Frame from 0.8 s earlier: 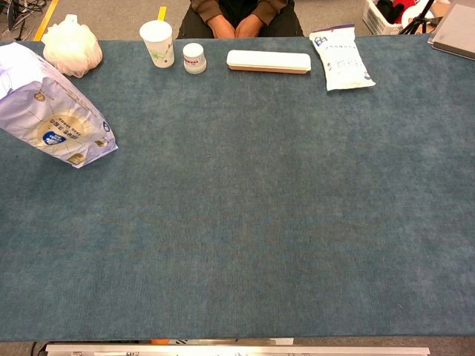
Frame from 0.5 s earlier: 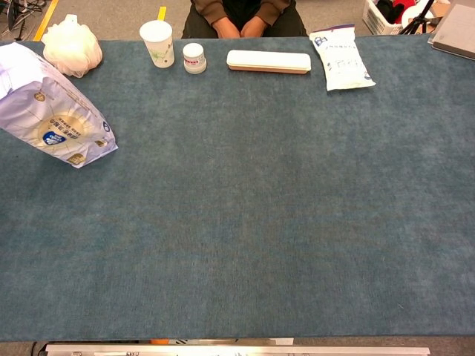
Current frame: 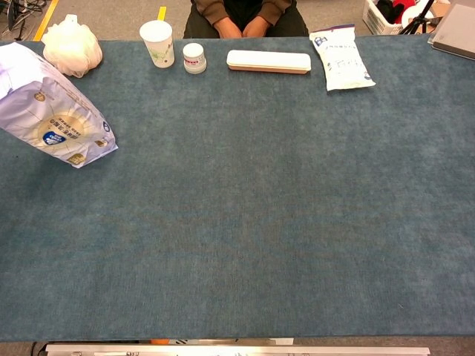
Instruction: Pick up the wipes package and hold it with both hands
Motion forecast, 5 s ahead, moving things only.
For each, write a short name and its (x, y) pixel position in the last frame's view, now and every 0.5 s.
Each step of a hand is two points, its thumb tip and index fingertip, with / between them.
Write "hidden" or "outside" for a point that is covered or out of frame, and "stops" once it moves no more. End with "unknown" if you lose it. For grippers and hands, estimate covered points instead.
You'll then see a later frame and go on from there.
lavender wipes package: (53, 106) (53, 106) (54, 106) (54, 107) (57, 110) (72, 105) (96, 85) (120, 70) (139, 67) (145, 71) (149, 73)
left robot hand: outside (13, 121)/(17, 27) (21, 111)/(24, 25) (31, 107)/(34, 30) (47, 118)/(53, 58) (57, 102)/(53, 50) (66, 76)/(65, 23) (79, 53)/(83, 6) (94, 46)/(99, 2) (102, 55)/(108, 6) (96, 70)/(99, 6)
right robot hand: outside outside outside outside outside outside (401, 116)/(391, 1) (305, 123)/(282, 3) (252, 130)/(230, 11) (226, 132)/(208, 22) (219, 128)/(205, 29)

